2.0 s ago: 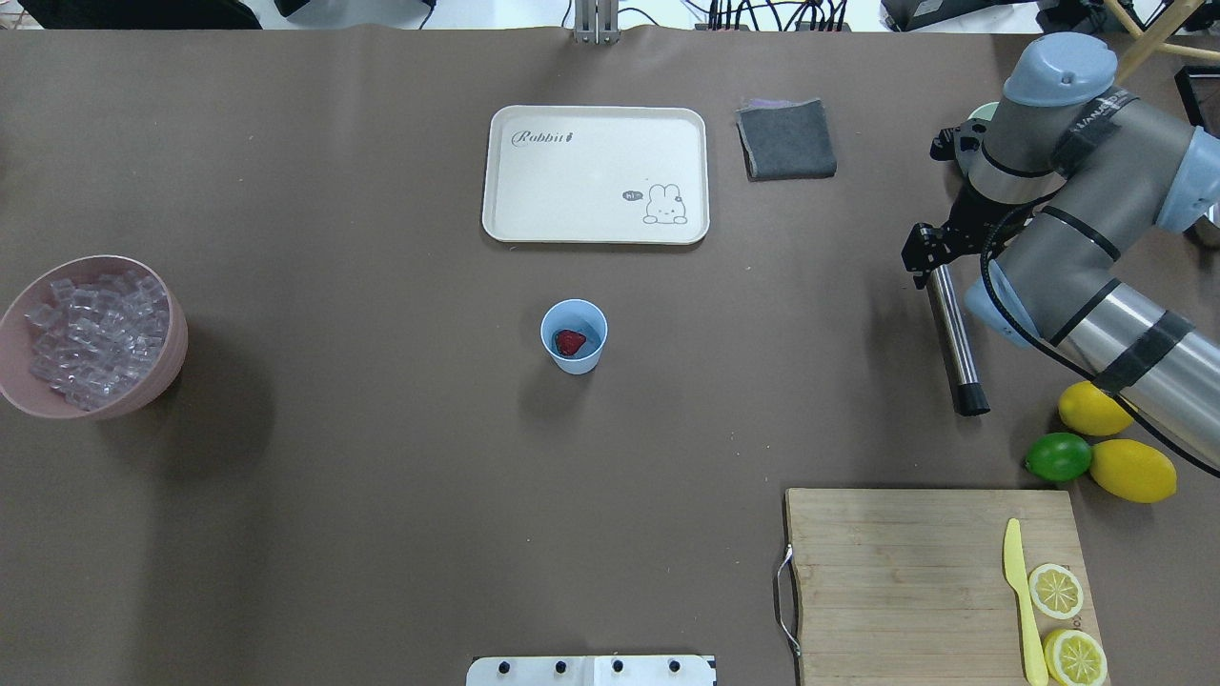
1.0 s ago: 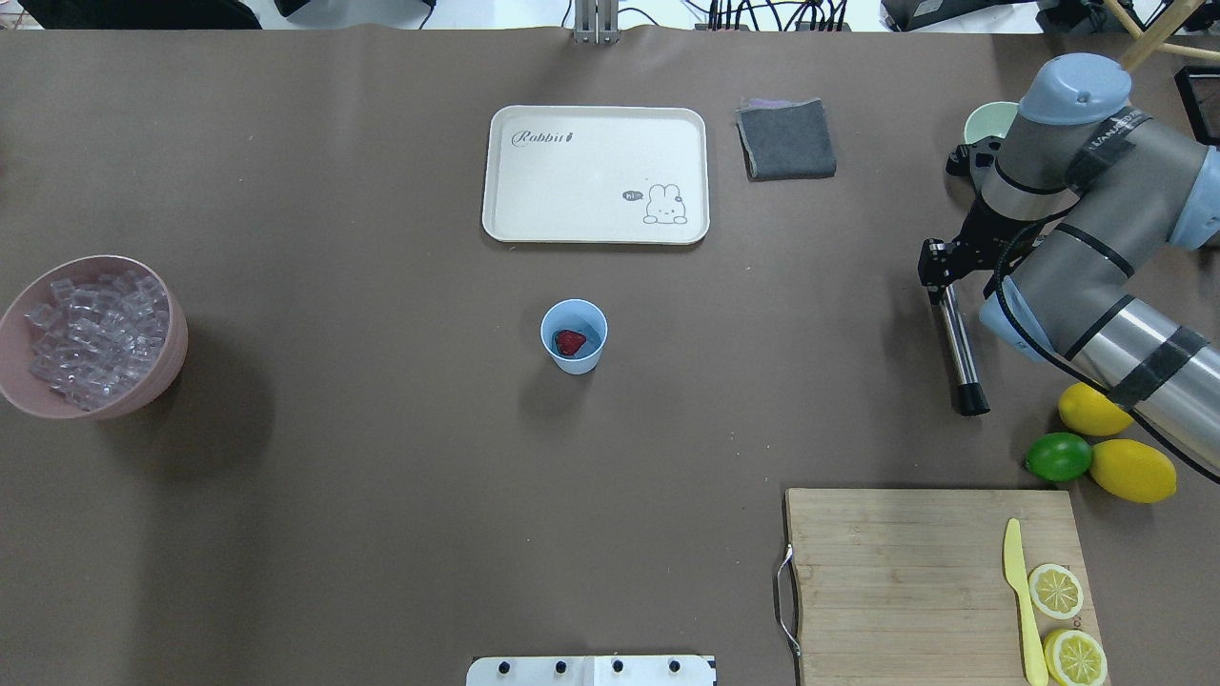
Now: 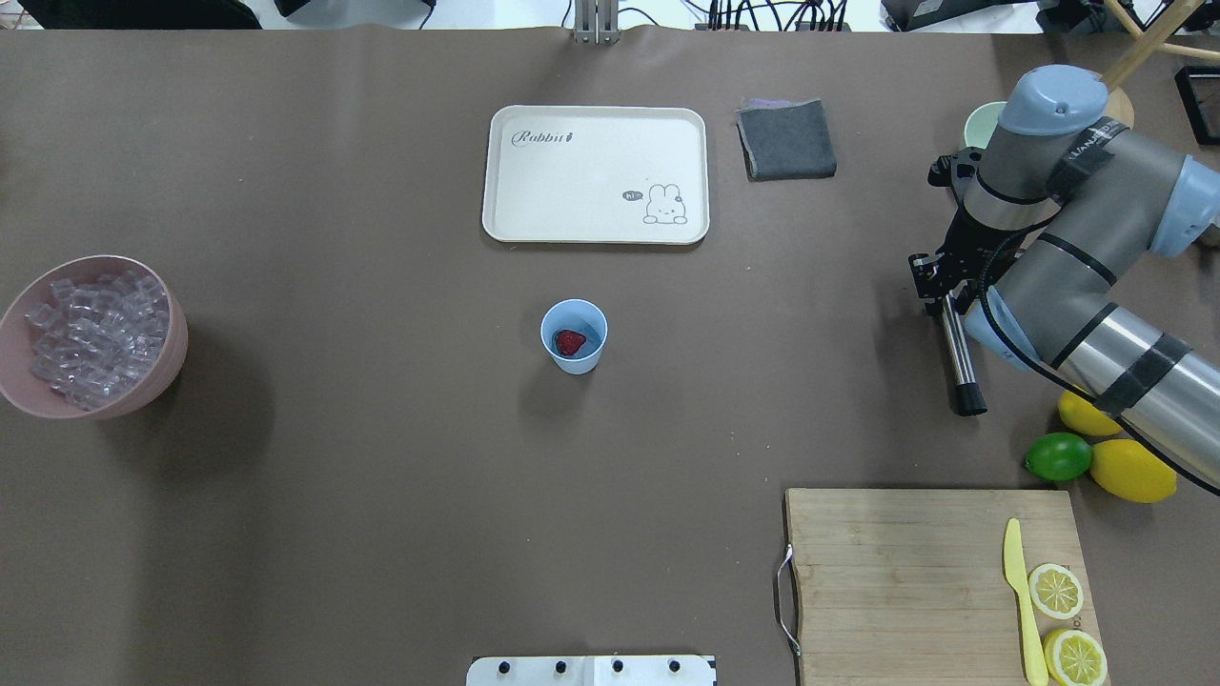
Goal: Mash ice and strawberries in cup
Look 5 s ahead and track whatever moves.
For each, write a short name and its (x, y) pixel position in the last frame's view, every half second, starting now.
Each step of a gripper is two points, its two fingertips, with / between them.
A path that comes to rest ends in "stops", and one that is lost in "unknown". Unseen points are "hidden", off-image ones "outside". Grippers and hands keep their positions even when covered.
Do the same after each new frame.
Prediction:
steel muddler with black tip: (955, 337) (950, 333) (921, 307) (879, 281) (792, 256) (706, 242) (620, 255) (582, 264) (576, 268) (574, 276) (561, 270)
robot's right gripper: (926, 316)/(957, 315) (929, 317)/(950, 316) (889, 289)/(908, 285) (842, 244)/(861, 237) (738, 217)/(758, 205) (619, 235)/(639, 220) (570, 242)/(589, 225) (532, 233)/(552, 216) (539, 239)/(556, 222) (555, 264)/(571, 248) (530, 251)/(548, 235)

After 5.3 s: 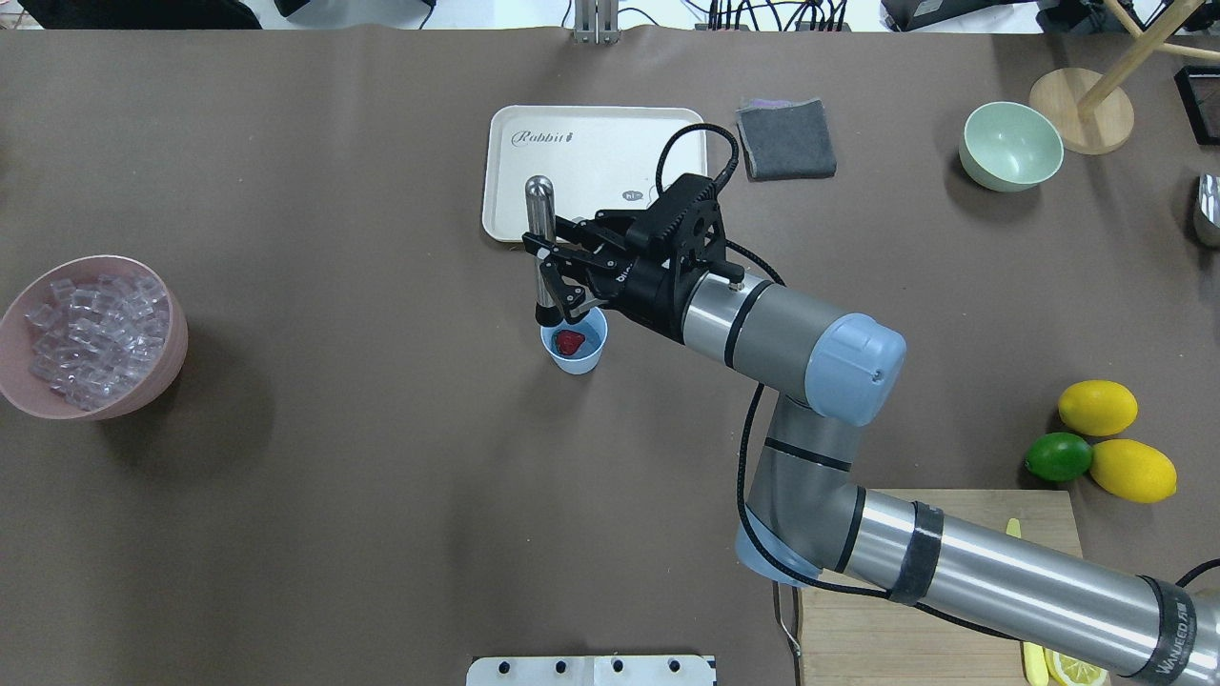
steel muddler with black tip: (543, 253) (567, 270) (565, 271) (548, 242) (647, 245) (754, 251) (860, 266) (955, 339) (952, 348) (945, 351) (939, 353)
robot's right gripper: (512, 226)/(532, 209) (542, 252)/(560, 236) (543, 255)/(560, 240) (518, 221)/(540, 207) (584, 224)/(610, 216) (698, 205)/(723, 200) (840, 236)/(865, 234) (929, 311)/(954, 309) (926, 326)/(949, 323) (925, 336)/(947, 334) (913, 327)/(934, 326)

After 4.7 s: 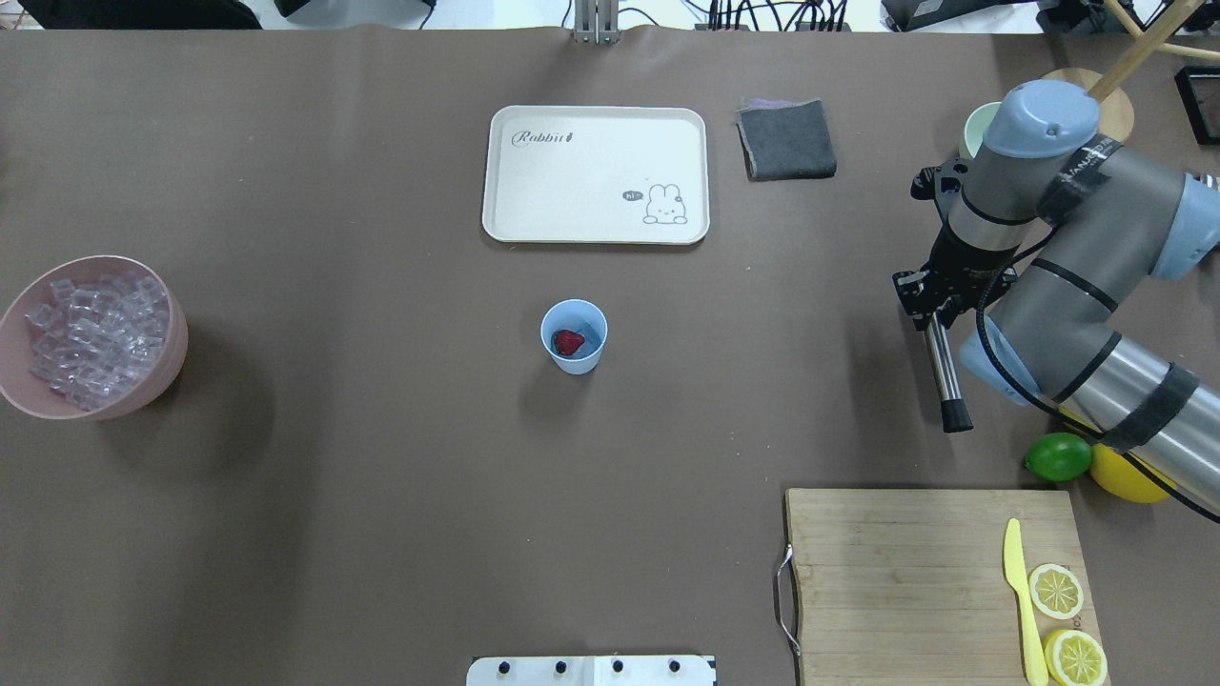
robot's right gripper: (918, 331)/(940, 329) (913, 327)/(934, 326) (901, 326)/(940, 323) (881, 314)/(950, 307) (915, 256)/(987, 251) (1108, 203)/(1191, 194) outside outside outside outside outside

